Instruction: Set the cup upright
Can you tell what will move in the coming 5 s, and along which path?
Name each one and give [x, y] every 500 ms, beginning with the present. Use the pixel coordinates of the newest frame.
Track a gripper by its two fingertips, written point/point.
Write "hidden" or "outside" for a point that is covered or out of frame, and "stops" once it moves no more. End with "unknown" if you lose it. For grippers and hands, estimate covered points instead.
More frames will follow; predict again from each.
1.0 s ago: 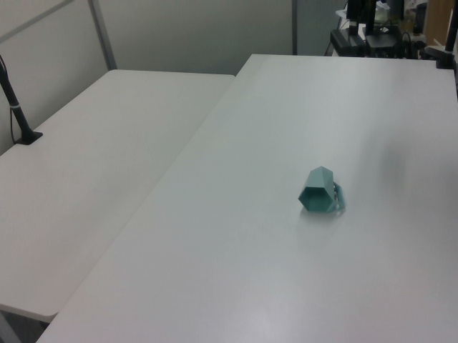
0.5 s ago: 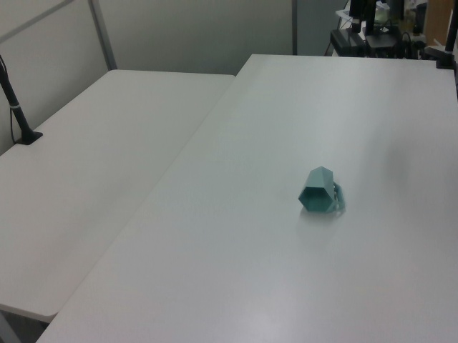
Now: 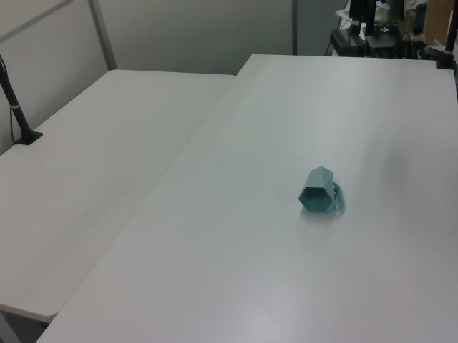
teal faceted cup: [321, 191] [321, 191] [321, 191] [321, 191] [321, 191] [321, 191] [321, 191] [321, 191] [321, 189] [320, 187] [312, 161]
gripper: [364, 21]/[355, 32] [343, 45]/[331, 67] [328, 88]/[317, 123] [320, 137]/[312, 175] [317, 158]/[309, 195] [318, 165]/[311, 200] [315, 169]/[310, 202] [318, 175]/[315, 198] [315, 173]/[315, 178] [316, 173]/[315, 177] [310, 141]/[309, 145]

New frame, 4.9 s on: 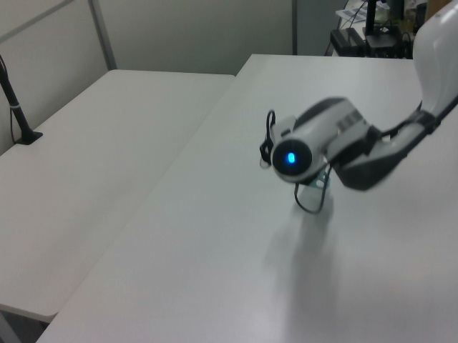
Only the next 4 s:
teal faceted cup: [311, 168] [315, 134] [320, 114] [328, 117] [329, 128] [327, 136] [327, 140] stops
gripper: [310, 153]/[309, 157] [315, 115]/[314, 118] [329, 100]/[328, 102] [334, 111]/[332, 112] [337, 122]/[335, 123] [332, 131]/[331, 133] [333, 132]/[329, 135] [335, 120]/[323, 129] [333, 60]/[319, 71]

